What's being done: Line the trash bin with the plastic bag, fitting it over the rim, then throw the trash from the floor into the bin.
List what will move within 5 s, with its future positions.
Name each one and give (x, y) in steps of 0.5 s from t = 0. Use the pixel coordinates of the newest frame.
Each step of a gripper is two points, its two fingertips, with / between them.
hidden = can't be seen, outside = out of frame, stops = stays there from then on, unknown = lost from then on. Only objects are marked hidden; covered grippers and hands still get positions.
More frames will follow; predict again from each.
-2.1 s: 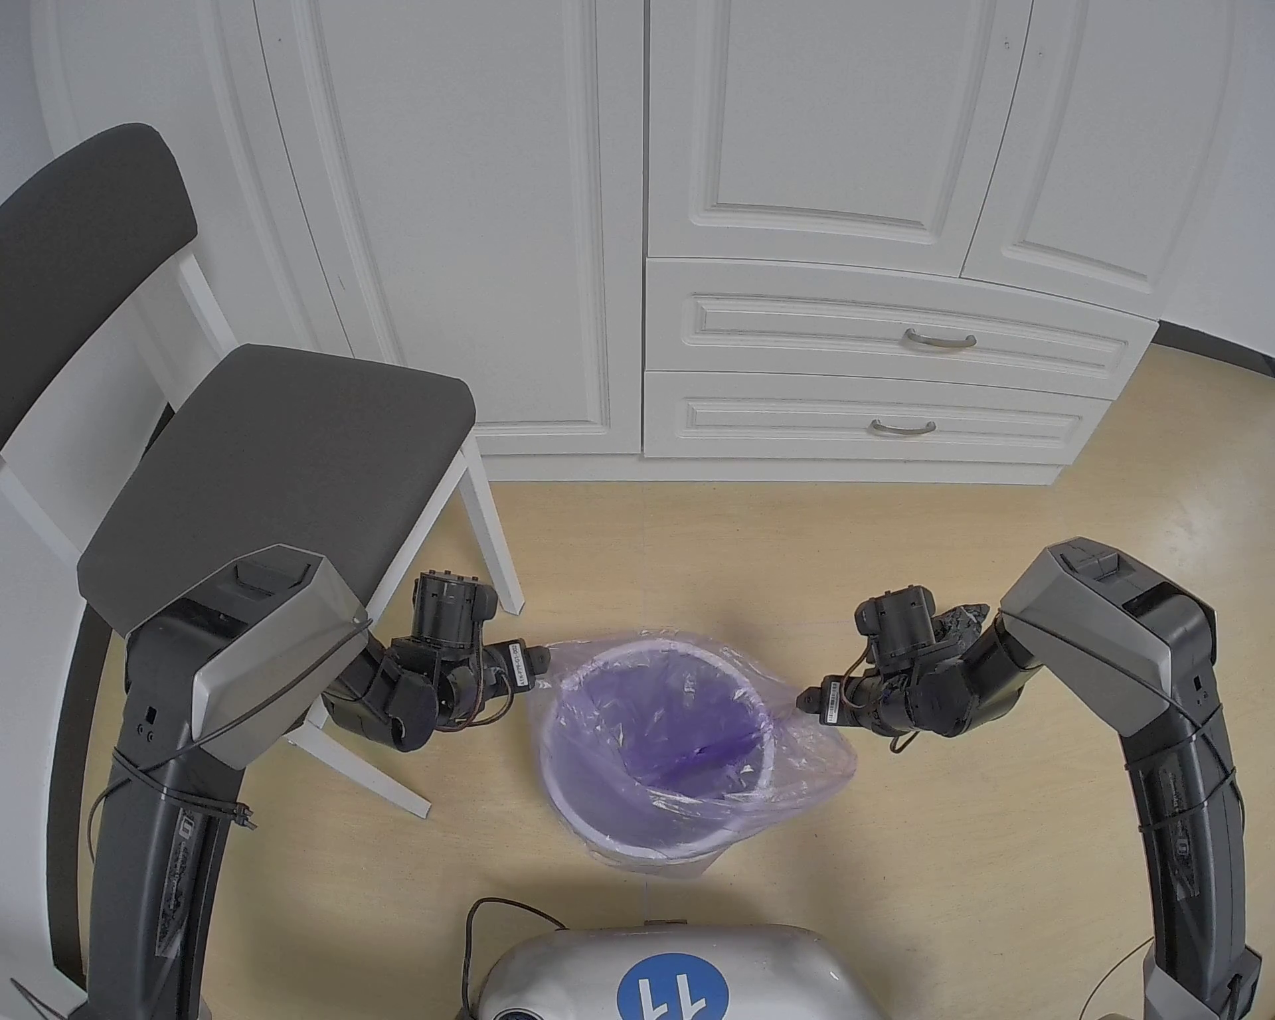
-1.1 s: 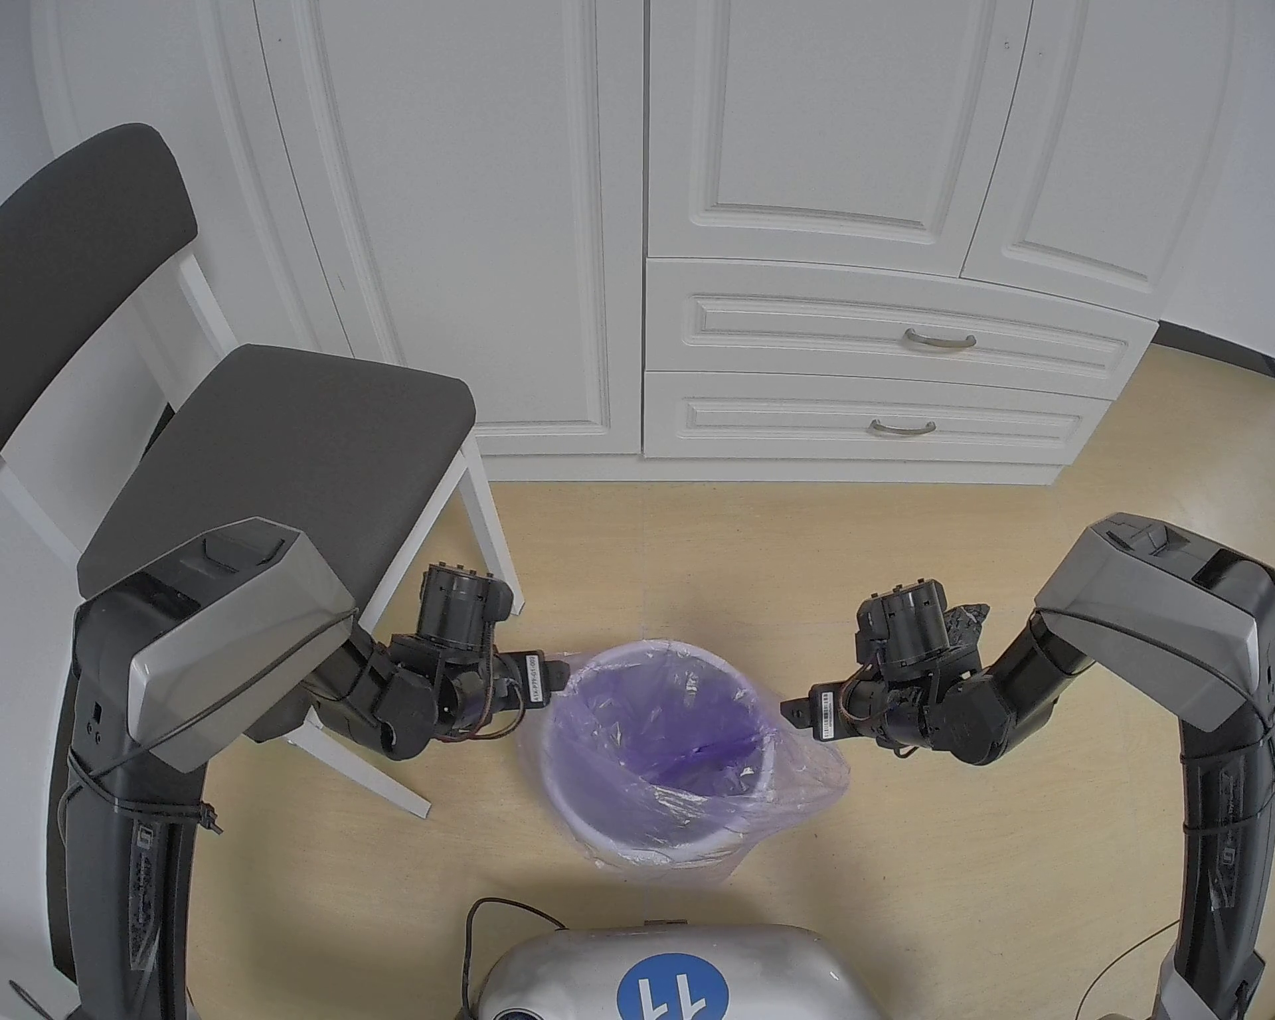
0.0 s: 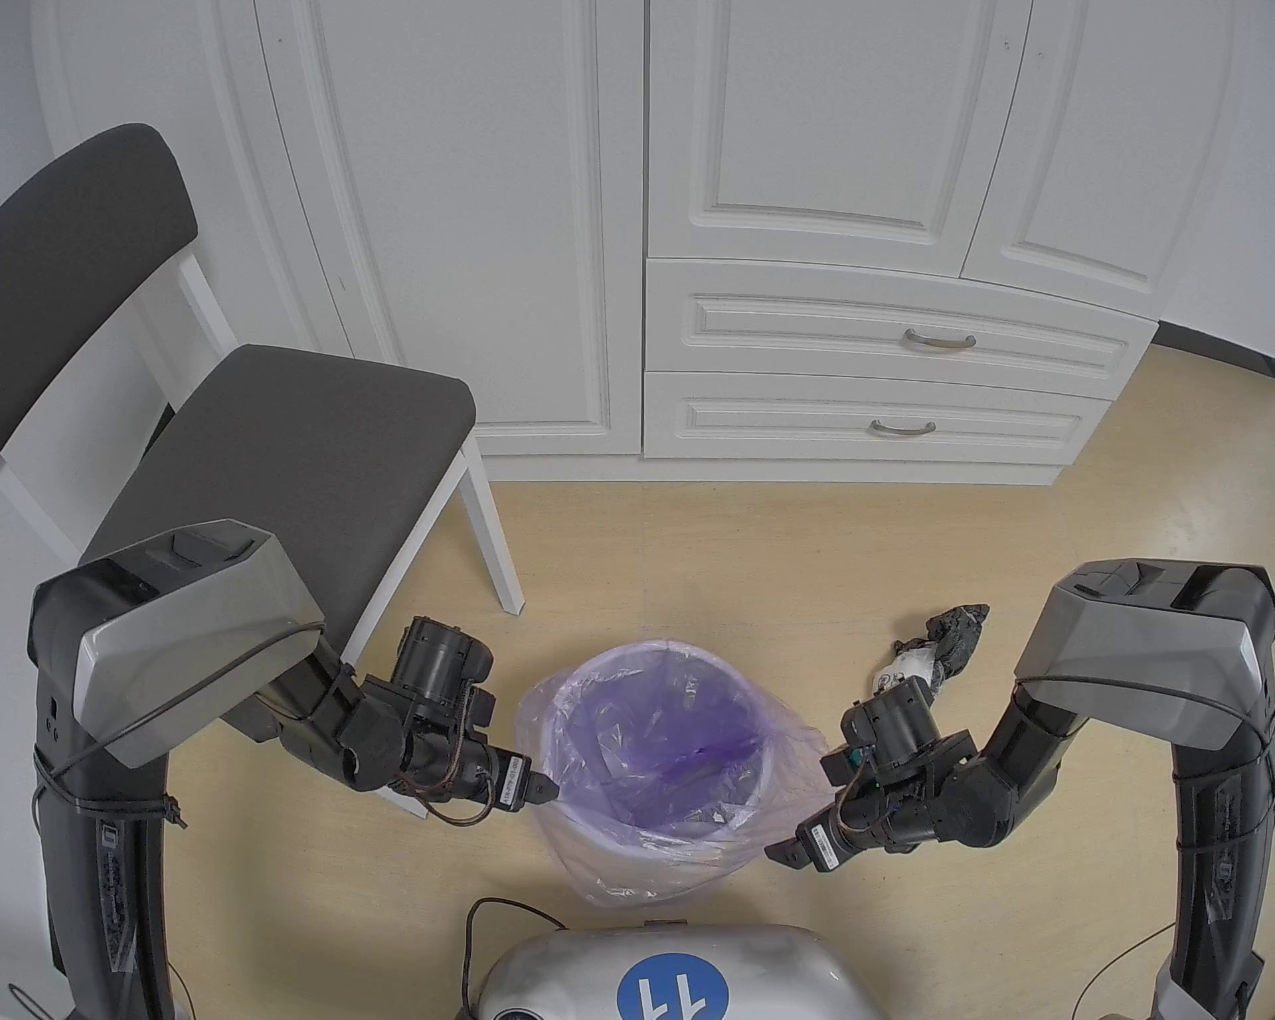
purple plastic bag: (667, 767) (667, 773) (667, 769) (667, 767) (667, 746) (666, 716) stops
round trash bin: (657, 751) (657, 751) (657, 751) (657, 749) (657, 727) (655, 696) stops
crumpled black and white trash: (928, 657) (928, 657) (928, 657) (928, 656) (925, 641) (920, 621) stops
gray chair with white legs: (235, 458) (235, 458) (235, 458) (235, 457) (239, 444) (246, 425) stops
robot's left gripper: (471, 766)/(555, 791) (461, 783)/(541, 815) (461, 745)/(541, 774) (457, 723)/(537, 751) (459, 696)/(540, 722) (470, 696)/(551, 723) (479, 722)/(559, 745) (471, 740)/(552, 764) (470, 748)/(550, 770) stops
robot's right gripper: (773, 851)/(845, 804) (774, 842)/(844, 793) (776, 815)/(850, 770) (777, 800)/(852, 753) (772, 788)/(848, 741) (755, 768)/(834, 730) (742, 756)/(823, 724) (742, 768)/(822, 735) (750, 764)/(830, 733) (769, 735)/(848, 709) (811, 737)/(886, 705)

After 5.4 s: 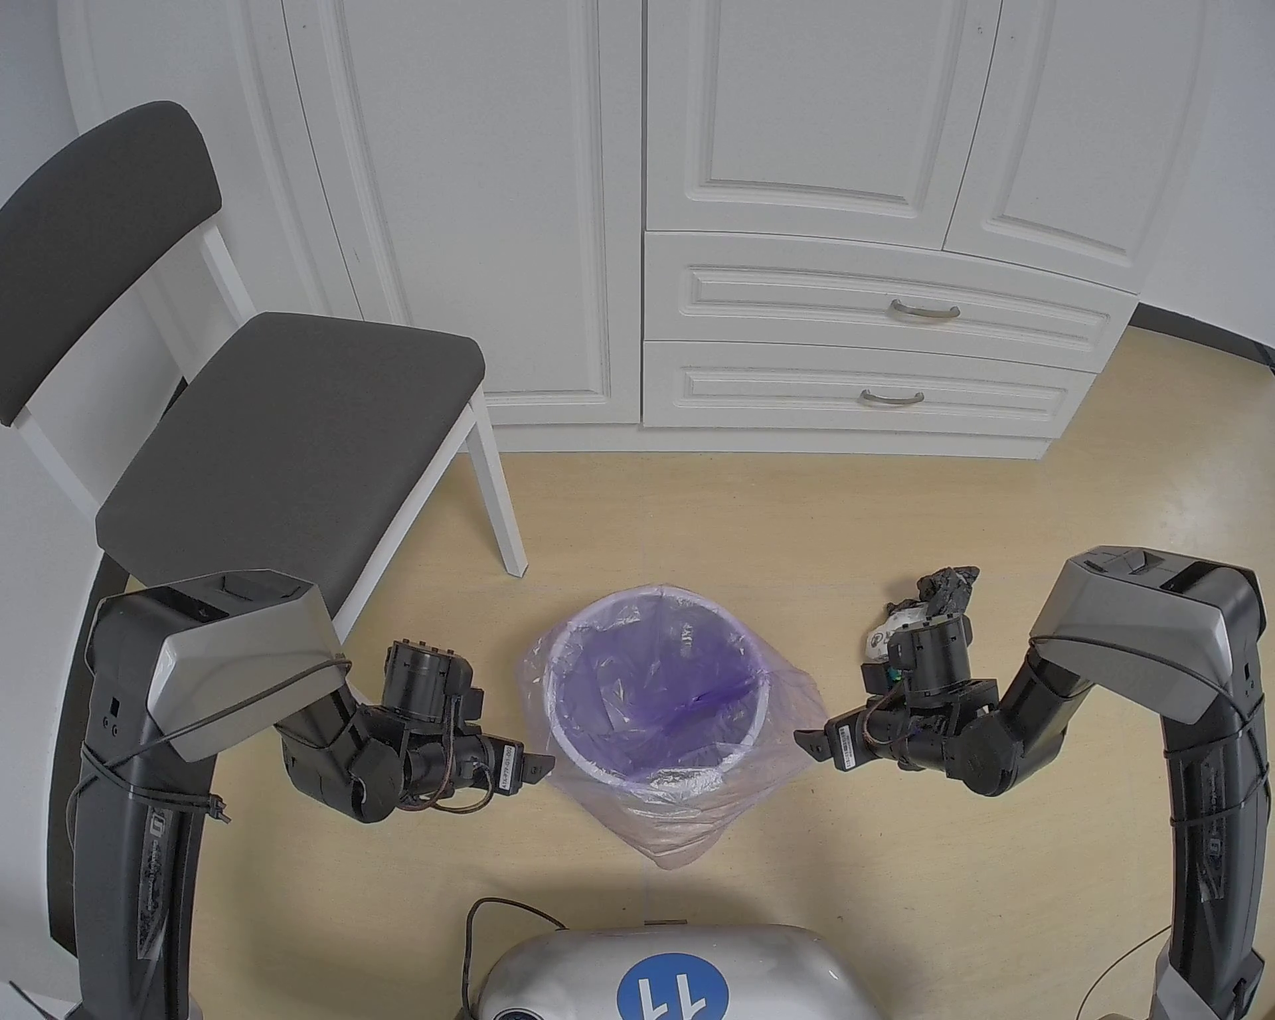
robot's left gripper: (472, 741)/(550, 760) (469, 737)/(548, 756) (462, 733)/(542, 752) (455, 729)/(536, 748) (440, 709)/(521, 725) (447, 707)/(526, 721) (459, 723)/(537, 731) (456, 737)/(535, 748) (447, 739)/(528, 753) (442, 704)/(523, 715) (457, 696)/(537, 695)
robot's right gripper: (800, 735)/(874, 704) (784, 709)/(853, 683) (773, 685)/(837, 661) (769, 722)/(832, 703) (787, 730)/(851, 712) (804, 677)/(870, 660) (785, 641)/(852, 633) (767, 646)/(832, 641) (763, 668)/(828, 661) (794, 648)/(858, 644) (789, 664)/(853, 659)

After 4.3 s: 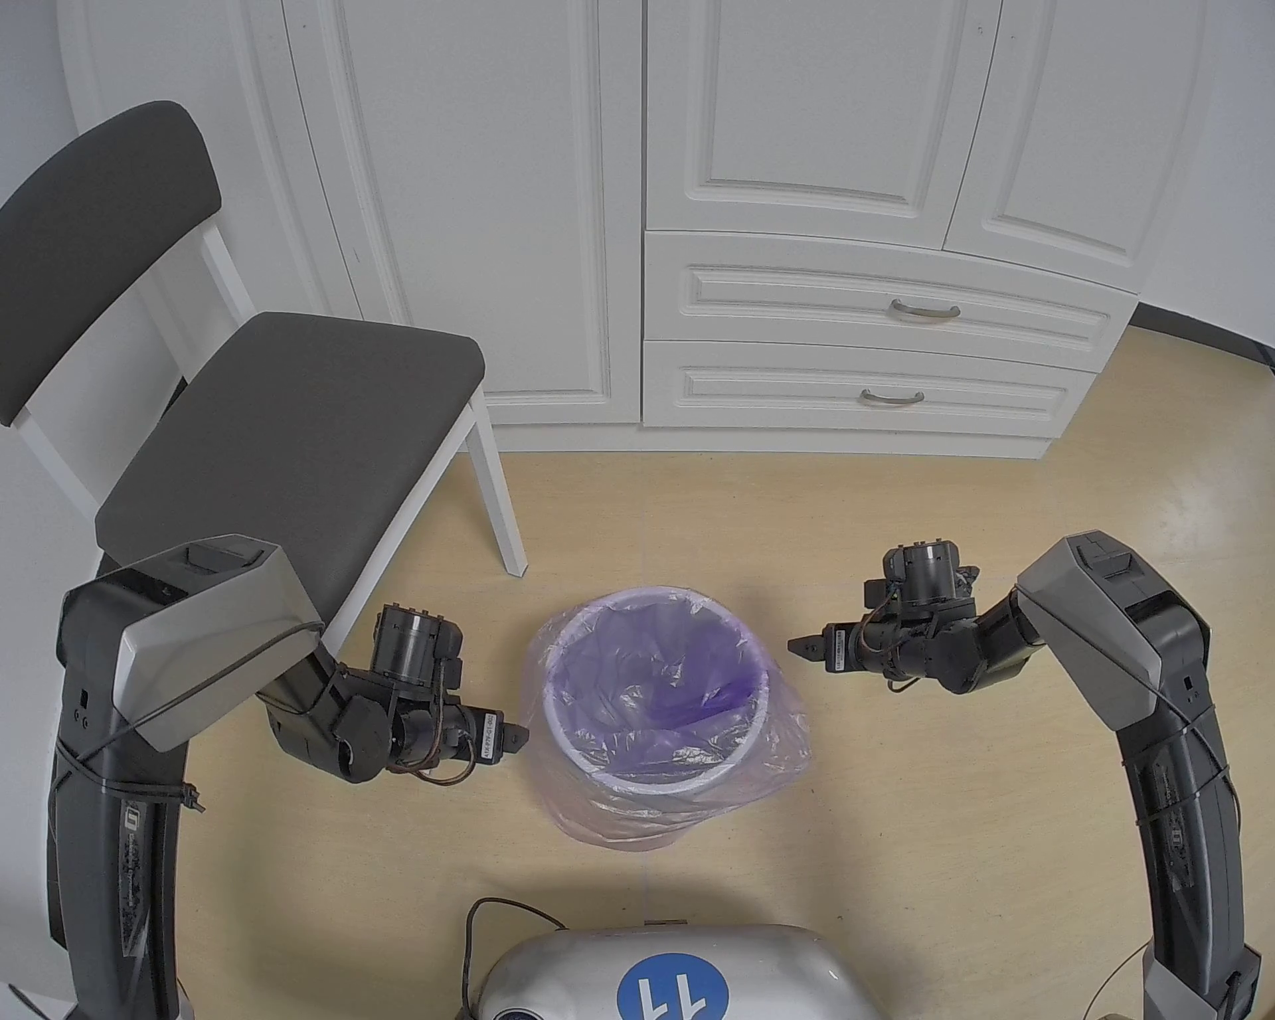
purple plastic bag: (659, 715) (661, 716) (661, 717) (661, 717) (661, 717) (661, 717) (661, 717) (661, 717) (661, 717) (663, 738) (663, 746)
round trash bin: (655, 693) (655, 693) (655, 693) (655, 693) (655, 693) (655, 693) (655, 693) (655, 693) (655, 693) (657, 717) (657, 726)
robot's left gripper: (443, 719)/(524, 733) (451, 691)/(531, 690) (458, 715)/(537, 715) (447, 709)/(527, 708) (446, 716)/(529, 718) (443, 688)/(529, 697) (448, 665)/(537, 676) (445, 601)/(541, 618) (405, 437)/(520, 453) stops
robot's right gripper: (792, 647)/(857, 642) (793, 658)/(857, 654) (788, 677)/(853, 671) (797, 696)/(862, 685) (776, 704)/(841, 692) (832, 674)/(897, 666) (902, 591)/(963, 594) (928, 576)/(984, 592) (926, 594)/(980, 613) (927, 598)/(981, 615) (932, 603)/(984, 617)

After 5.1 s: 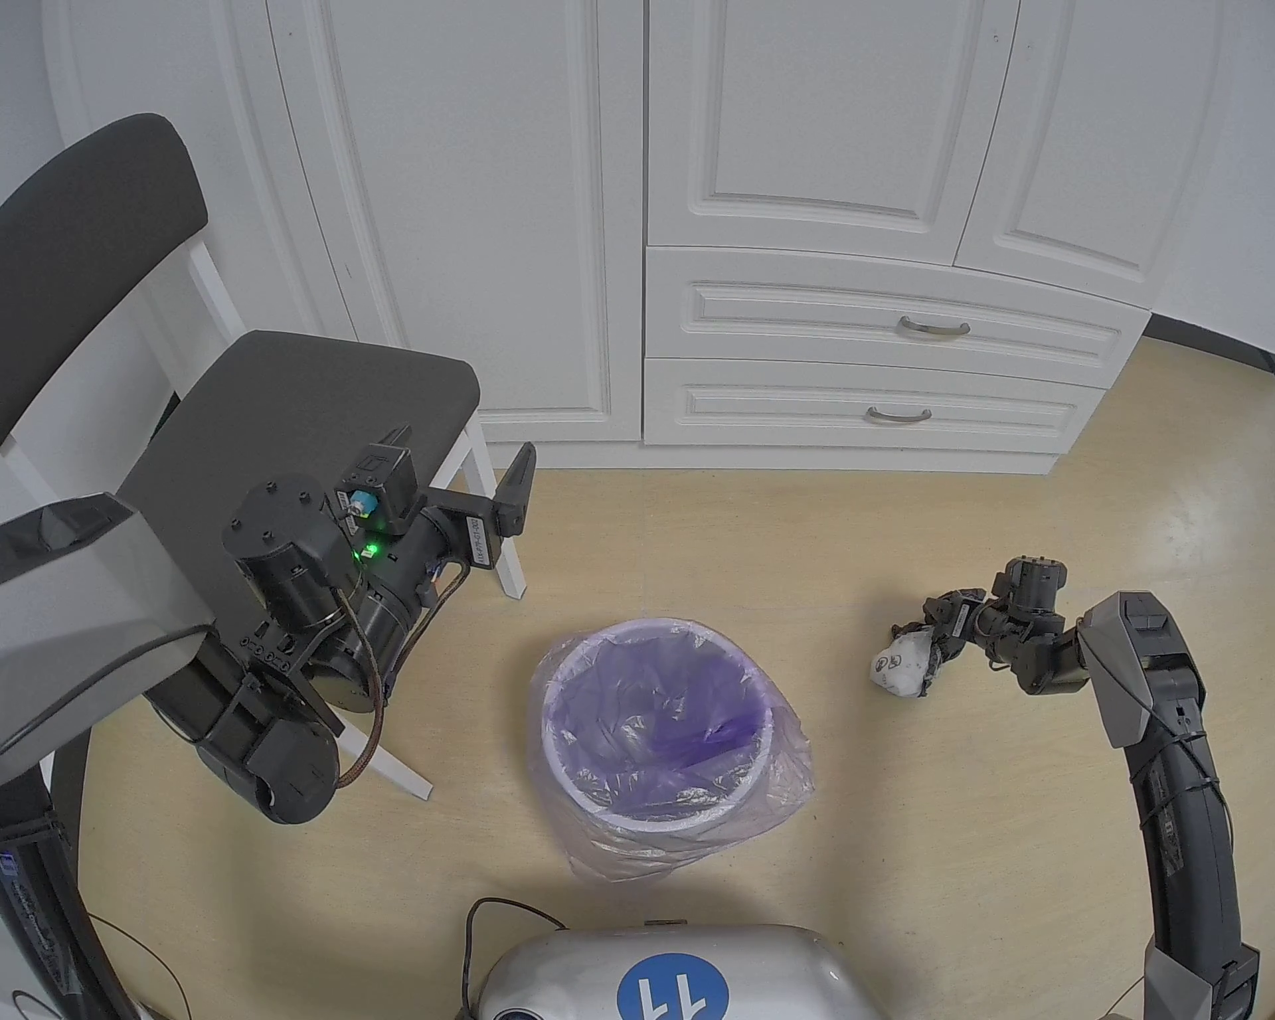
purple plastic bag: (663, 747) (663, 773) (663, 775) (662, 778) (661, 779) (661, 779) (661, 767) (663, 697) (661, 673) stops
round trash bin: (657, 727) (657, 755) (657, 757) (657, 760) (657, 761) (657, 761) (657, 749) (655, 677) (653, 653) stops
crumpled black and white trash: (924, 644) (928, 661) (928, 656) (928, 651) (926, 623) (921, 561) (867, 492) (785, 500) (683, 570) (667, 601) (647, 635)
gray chair with white legs: (241, 442) (235, 460) (234, 462) (234, 463) (233, 464) (233, 464) (235, 456) (249, 412) (255, 396) stops
robot's left gripper: (408, 431)/(526, 449) (406, 433)/(523, 452) (406, 432)/(524, 451) (406, 435)/(524, 454) (406, 440)/(523, 460) (405, 443)/(523, 463) (404, 443)/(521, 464) (404, 446)/(520, 468) (396, 446)/(512, 468) stops
robot's right gripper: (932, 604)/(984, 617) (930, 616)/(982, 630) (930, 627)/(981, 640) (936, 635)/(963, 641) (960, 608)/(962, 608) (962, 554)/(964, 555) (895, 452)/(899, 452) (812, 456)/(816, 456) (696, 535)/(700, 535) (653, 560)/(657, 560) (647, 625)/(651, 624)

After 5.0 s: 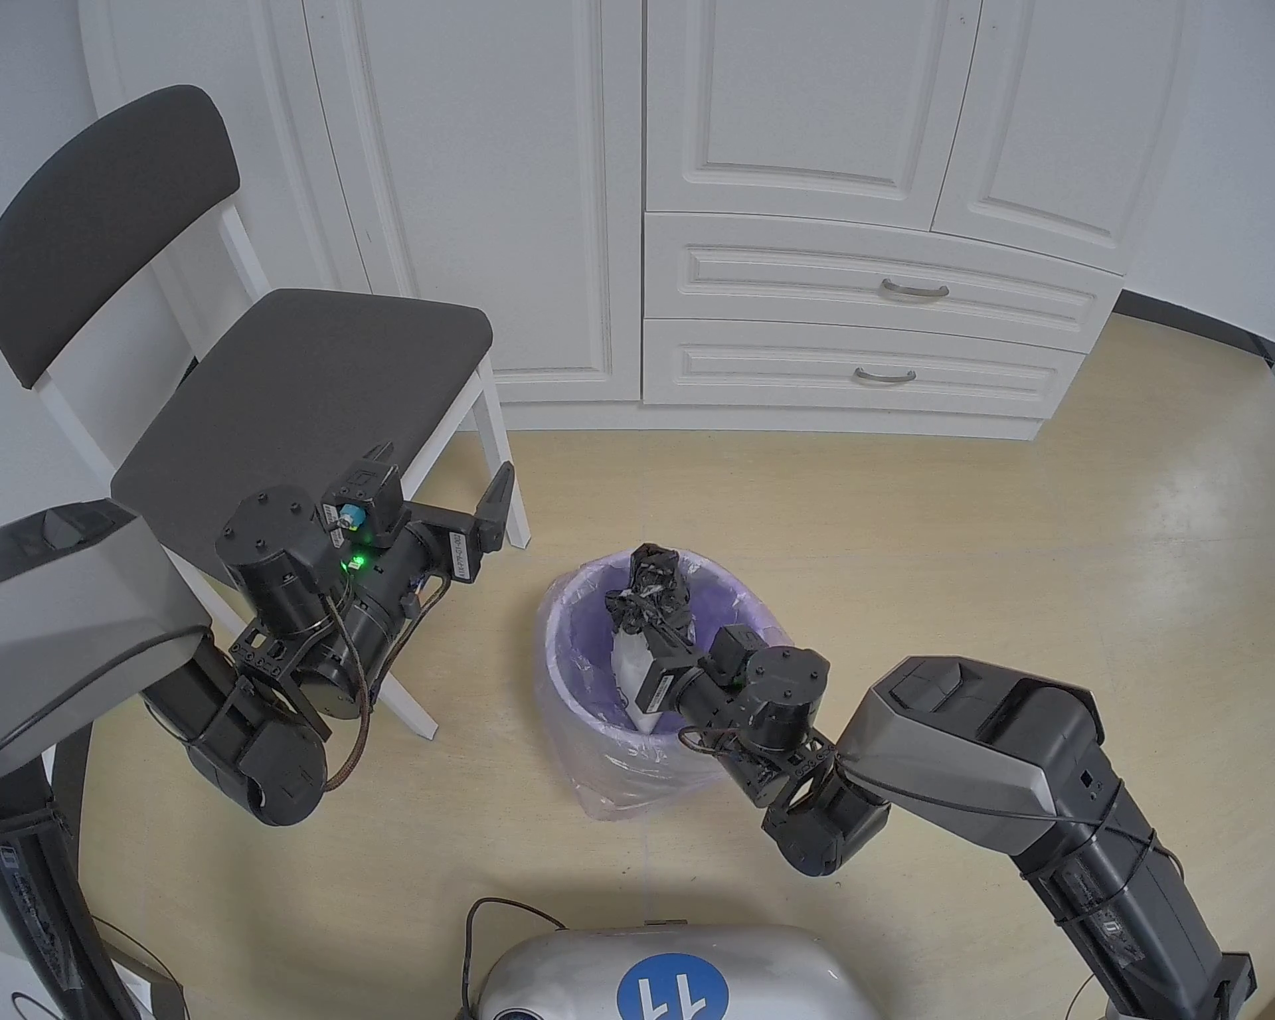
crumpled black and white trash: (647, 635) (651, 620) (655, 635) (652, 628) (665, 608) (649, 641) (653, 647) stops
robot's left gripper: (391, 447)/(505, 468) (389, 447)/(503, 467) (389, 447)/(503, 468) (389, 448)/(503, 469) (391, 448)/(505, 468) (392, 451)/(505, 471) (385, 449)/(497, 468) (392, 455)/(504, 477) (445, 569)/(544, 592) (475, 627)/(561, 622) (469, 650)/(547, 642)
robot's right gripper: (647, 625)/(651, 624) (658, 597)/(662, 597) (662, 619)/(665, 619) (653, 625)/(656, 624) (672, 582)/(676, 582) (654, 633)/(658, 633) (629, 642)/(686, 634) (634, 603)/(711, 594) (730, 601)/(810, 591) (781, 593)/(860, 585) (781, 596)/(861, 588)

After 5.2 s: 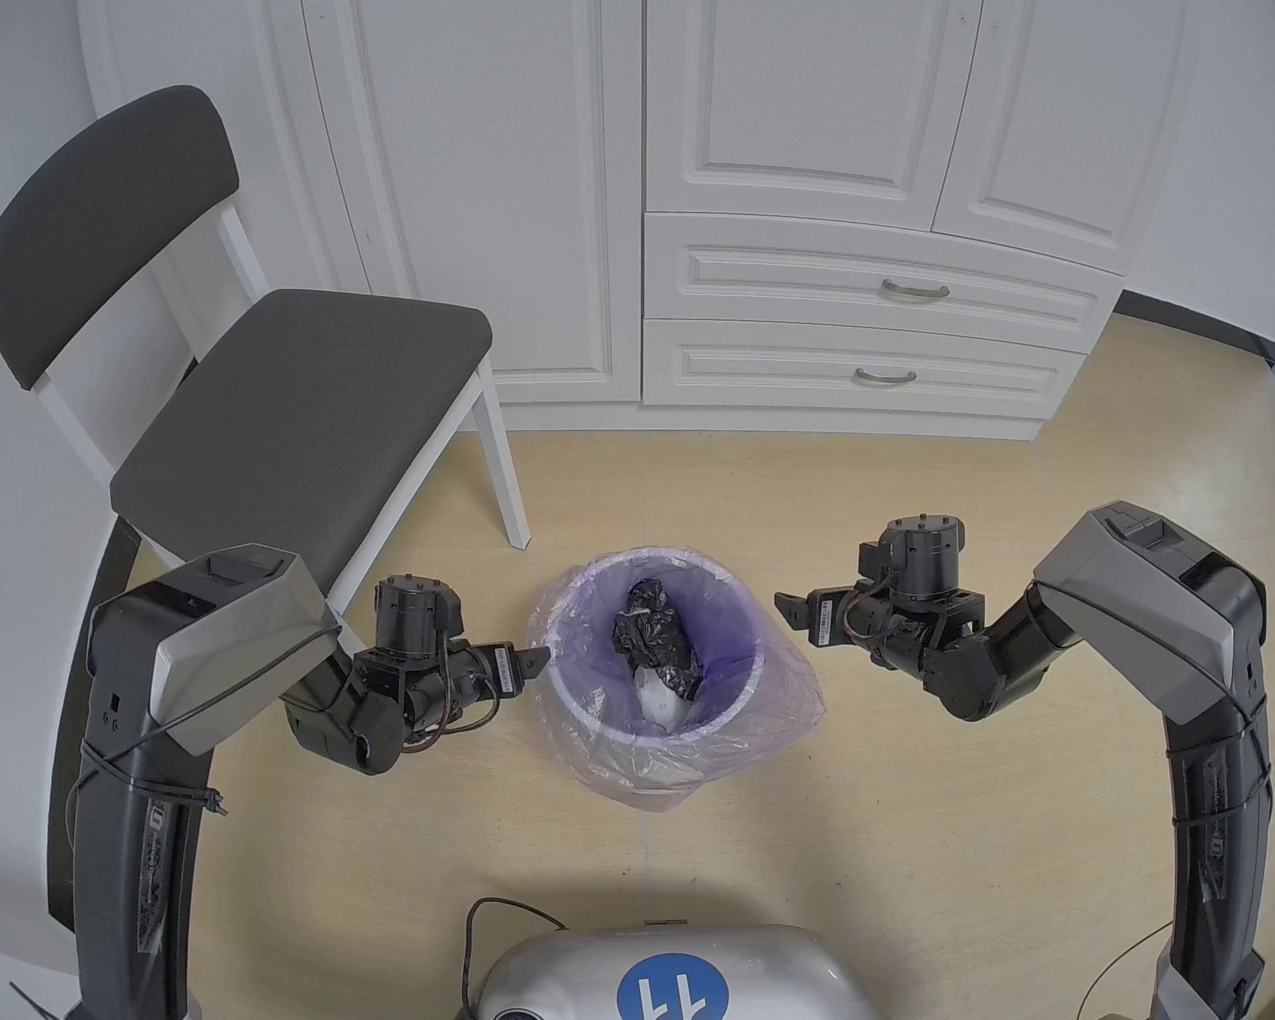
robot's left gripper: (466, 658)/(543, 650) (465, 661)/(539, 652) (464, 673)/(537, 664) (466, 683)/(535, 700) (506, 680)/(555, 724) (528, 674)/(570, 717) (546, 678)/(571, 704) (549, 694)/(551, 696) (512, 685)/(517, 689) (502, 658)/(543, 695) (538, 606)/(585, 631)
robot's right gripper: (781, 599)/(860, 590) (778, 604)/(857, 595) (780, 608)/(858, 599) (781, 617)/(860, 606) (784, 632)/(862, 616) (786, 631)/(864, 615) (786, 632)/(865, 615) (789, 632)/(867, 615) (791, 632)/(869, 615) (792, 627)/(871, 610) (792, 622)/(871, 605)

